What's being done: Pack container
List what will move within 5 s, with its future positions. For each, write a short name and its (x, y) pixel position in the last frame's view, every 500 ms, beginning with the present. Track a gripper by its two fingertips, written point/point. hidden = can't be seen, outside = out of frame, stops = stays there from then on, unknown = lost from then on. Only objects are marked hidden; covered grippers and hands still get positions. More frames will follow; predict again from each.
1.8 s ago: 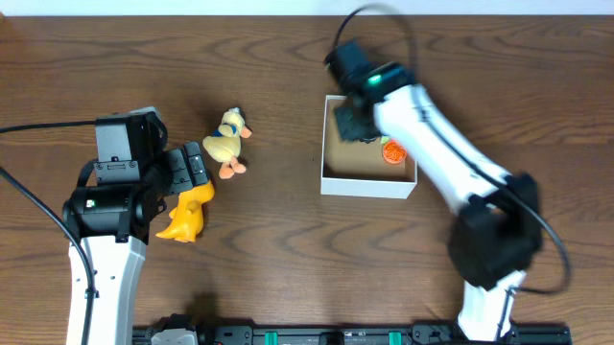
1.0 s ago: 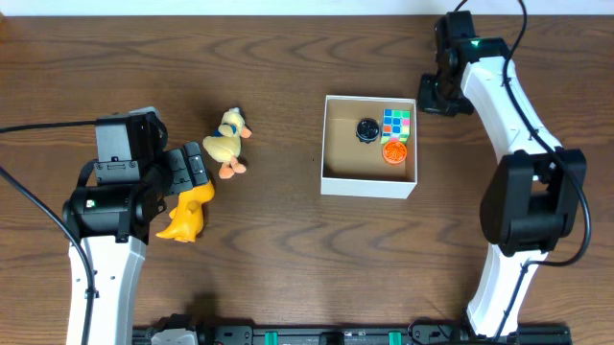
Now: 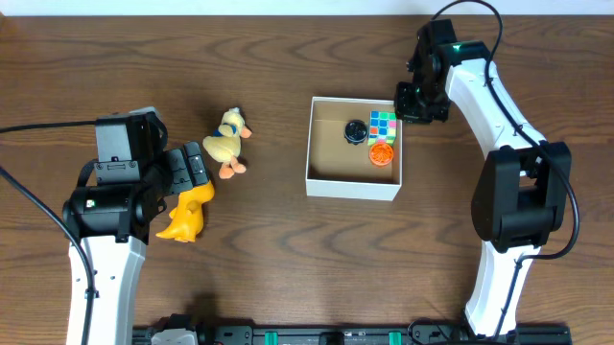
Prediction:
plush duck: (226, 143) (226, 143) (226, 143) (226, 143) (226, 143) (225, 144) (223, 145) (222, 147) (258, 144) (295, 141) (331, 138)
multicolored puzzle cube: (382, 127) (375, 127) (368, 127) stops
round black toy: (355, 131) (349, 132) (342, 133) stops
robot's left gripper: (143, 170)/(195, 158) (143, 170)/(195, 158) (143, 170)/(195, 158) (120, 120)/(181, 116) (183, 98)/(228, 106) (201, 128)/(241, 137) (203, 132)/(242, 142) (219, 144)/(226, 145) (225, 111)/(231, 114) (319, 110)/(322, 115) (330, 129)/(332, 133)
robot's right gripper: (400, 116)/(404, 117) (393, 114)/(396, 115) (387, 116)/(393, 116) (435, 108)/(456, 112) (456, 111)/(482, 116) (456, 112)/(482, 117) (456, 113)/(482, 118) stops

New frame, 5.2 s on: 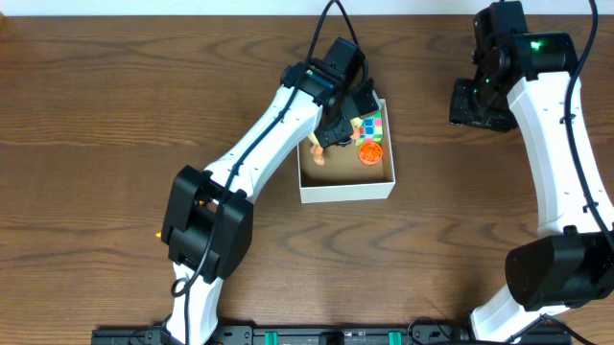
plush duck: (333, 134) (316, 124) (317, 130) (317, 132) stops
orange toy dinosaur: (188, 209) (188, 209) (188, 209) (188, 209) (188, 209) (188, 209) (188, 209) (189, 209) (207, 198) (253, 170) (299, 142)
robot's left gripper: (330, 123)/(332, 128) (313, 112)/(316, 116) (314, 121)/(317, 127) (308, 116)/(327, 151) (280, 96)/(308, 135) (144, 116)/(199, 123) (155, 182)/(201, 181) (171, 203)/(214, 204) (187, 205)/(198, 205) (198, 171)/(204, 171) (302, 131)/(305, 135)

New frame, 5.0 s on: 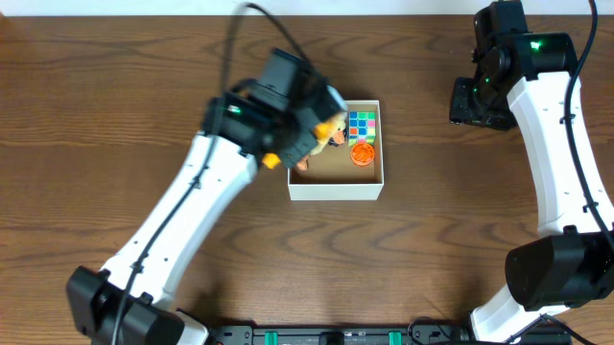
orange toy dinosaur: (299, 142) (320, 157) (337, 170) stops
robot's left gripper: (302, 131)/(305, 135) (334, 158)/(335, 161) (334, 162)/(337, 171) (329, 154)/(338, 178) (254, 97)/(292, 133) (141, 83)/(198, 97) (117, 117)/(177, 119) (136, 184)/(194, 187) (138, 203)/(196, 206) stops
robot's right gripper: (458, 116)/(482, 120) (458, 117)/(482, 121) (458, 118)/(482, 122) (458, 119)/(483, 123) (451, 109)/(487, 115) (443, 43)/(498, 47) (471, 52)/(534, 56) (470, 176)/(527, 189) (467, 209)/(521, 225) (467, 214)/(521, 230) (478, 218)/(530, 234)

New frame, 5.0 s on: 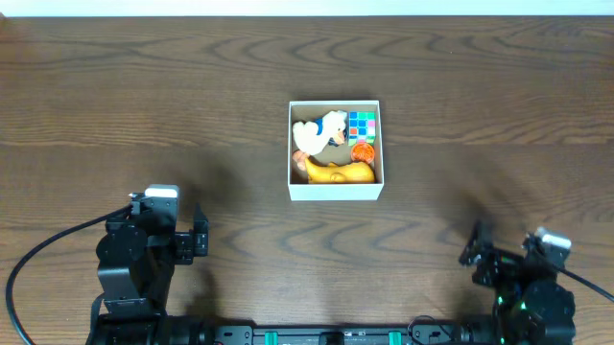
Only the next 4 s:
robot's left gripper: (139, 203)/(196, 206) (139, 203)/(196, 206) (139, 203)/(196, 206) (139, 203)/(196, 206) (144, 217)/(200, 222) (146, 196)/(203, 196) (159, 196)/(210, 194) stops
robot's right gripper: (478, 218)/(530, 234) (454, 190)/(508, 193) (446, 192)/(499, 190) stops

